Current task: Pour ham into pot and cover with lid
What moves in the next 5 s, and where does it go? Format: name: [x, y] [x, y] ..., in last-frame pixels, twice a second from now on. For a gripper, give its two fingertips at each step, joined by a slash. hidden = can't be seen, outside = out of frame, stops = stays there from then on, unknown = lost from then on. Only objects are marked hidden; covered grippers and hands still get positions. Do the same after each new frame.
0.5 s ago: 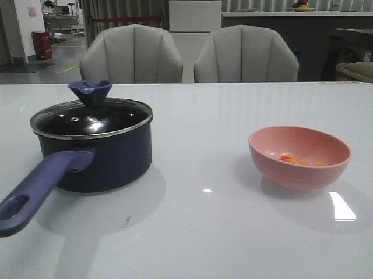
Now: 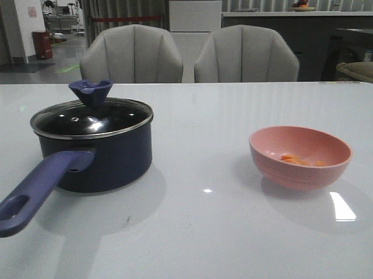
black robot gripper: outside outside outside outside outside outside outside [24, 26]/[84, 26] [53, 60]/[110, 64] [63, 87]/[119, 91] [67, 95]/[118, 99]

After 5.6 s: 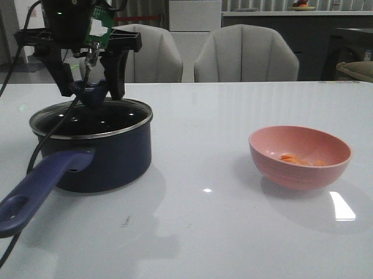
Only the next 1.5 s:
glass lid with blue knob: [91, 114] [91, 113] [86, 85] [26, 63]
black robot gripper: [67, 96]/[117, 99] [67, 95]/[117, 99] [61, 65]/[112, 68] [10, 46]/[49, 48]

